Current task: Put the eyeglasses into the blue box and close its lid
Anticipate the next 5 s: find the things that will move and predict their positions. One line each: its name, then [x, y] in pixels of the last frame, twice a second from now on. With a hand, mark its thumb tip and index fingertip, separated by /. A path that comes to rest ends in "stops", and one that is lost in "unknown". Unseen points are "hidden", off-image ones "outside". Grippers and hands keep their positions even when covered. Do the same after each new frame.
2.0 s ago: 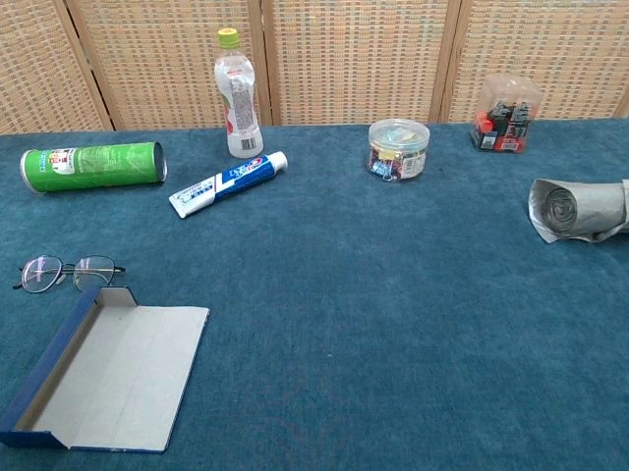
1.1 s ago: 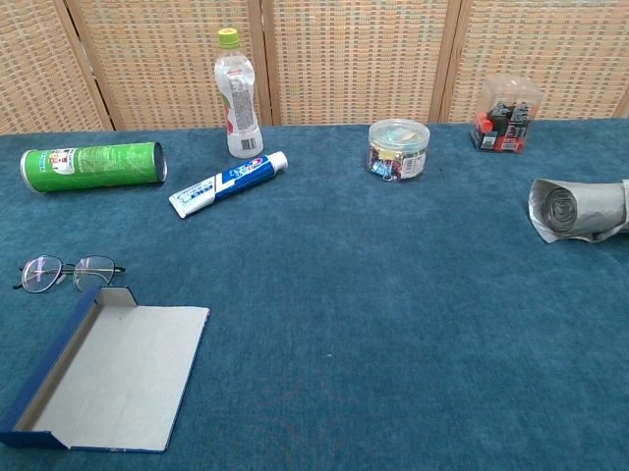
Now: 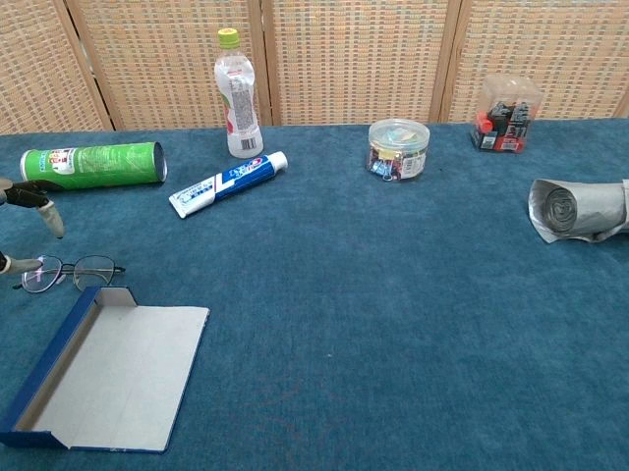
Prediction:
thin-framed eyeglasses: [69, 273] [69, 273] [69, 273] [68, 268] [64, 243] [70, 209] [126, 249] [140, 329] [130, 357] [99, 366] [94, 361]
blue box with flip lid: [108, 373] [108, 373] [108, 373] [108, 373] [108, 373] [108, 373] [108, 373] [108, 373] [107, 373] [103, 374] [88, 373]
left robot hand: [41, 263]/[61, 236] [58, 268]/[77, 248] [67, 272]/[78, 259] [67, 264]/[72, 257] [56, 240]/[60, 235] [59, 204]/[65, 197] [110, 235]/[118, 232] [134, 305]/[142, 306] [129, 337]/[135, 337] [98, 353]/[108, 352] [83, 344]/[159, 335]

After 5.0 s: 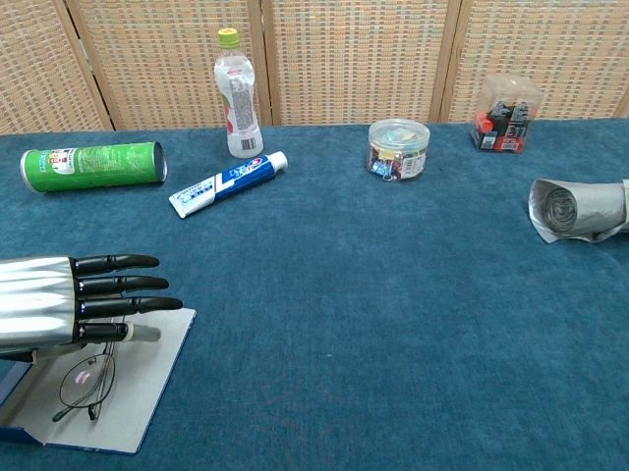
thin-framed eyeglasses: [94, 361] [84, 364] [84, 364] [84, 364] [84, 364] [84, 364] [84, 364] [84, 365] [86, 369] [93, 378] [96, 381]
blue box with flip lid: [88, 373] [85, 373] [85, 373] [85, 373] [85, 373] [85, 373] [85, 373] [85, 373] [87, 377] [96, 387] [99, 391]
left robot hand: [83, 344]/[159, 335] [78, 326]/[169, 296] [116, 336]/[215, 254] [149, 349]/[245, 252] [148, 308]/[227, 240] [103, 235]/[180, 217] [52, 241]/[130, 220] [13, 246]/[94, 219] [42, 262]/[120, 235] [84, 262]/[161, 236] [120, 274]/[196, 233]

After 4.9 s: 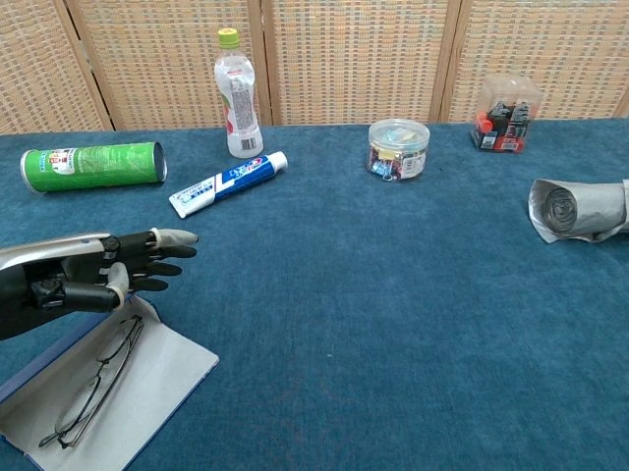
thin-framed eyeglasses: [96, 381] [96, 381] [96, 381] [96, 381] [88, 378] [61, 353] [67, 330] [67, 330] [67, 330] [67, 330] [75, 325]
blue box with flip lid: [99, 391] [99, 391] [99, 391] [99, 391] [91, 389] [57, 365] [68, 344] stops
left robot hand: [119, 264]/[199, 238] [125, 314]/[184, 212] [42, 428]/[147, 282] [41, 454]/[144, 309] [24, 427]/[112, 294] [8, 334]/[71, 223] [40, 276]/[84, 176] [0, 309]/[69, 193] [2, 374]/[61, 287] [21, 355]/[69, 275] [37, 333]/[77, 261]

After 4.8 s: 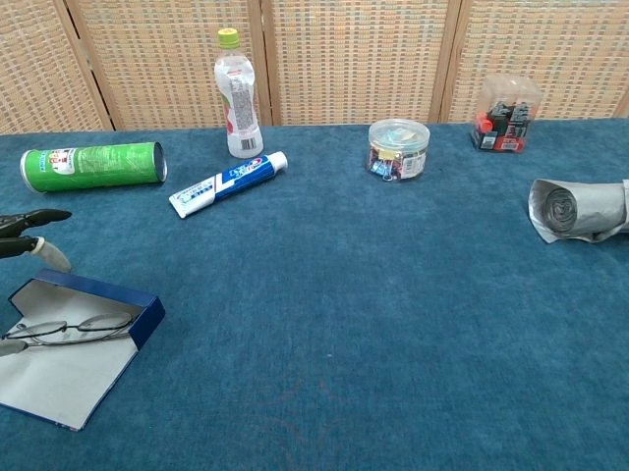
thin-framed eyeglasses: [67, 330] [86, 317] [90, 315] [89, 316] [89, 316] [89, 316] [90, 315] [90, 315] [99, 306] [106, 301] [106, 301]
blue box with flip lid: [68, 344] [68, 344] [68, 344] [68, 344] [68, 344] [68, 344] [68, 344] [68, 344] [73, 331] [83, 318] [91, 306]
left robot hand: [27, 344]/[70, 270] [53, 316]/[89, 247] [31, 348]/[65, 274] [0, 393]/[33, 312] [0, 407]/[41, 330] [0, 412]/[49, 350] [5, 407]/[54, 347] [2, 405]/[50, 349] [4, 385]/[51, 353] [7, 361]/[56, 341] [28, 318]/[71, 306]

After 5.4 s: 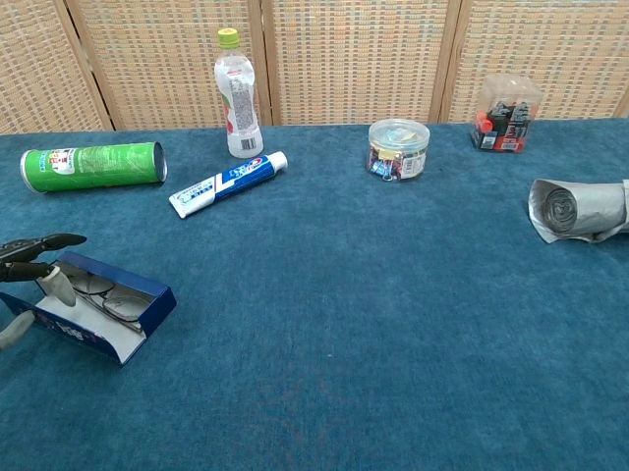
thin-framed eyeglasses: [106, 301] [80, 332] [47, 351] [11, 365] [10, 366] hidden hidden hidden hidden hidden hidden
blue box with flip lid: [92, 306] [69, 334] [40, 348] [5, 365] [11, 363] [15, 356] [17, 357] [17, 357] [17, 357] [22, 356] [26, 350]
left robot hand: [32, 314]/[74, 304] [25, 319]/[49, 311] [3, 319]/[18, 319] [0, 327]/[4, 325] [6, 316]/[23, 328] [18, 304]/[43, 304] [6, 296]/[68, 209] [0, 343]/[66, 274] [0, 348]/[81, 302] [0, 344]/[58, 323] [0, 334]/[76, 281]

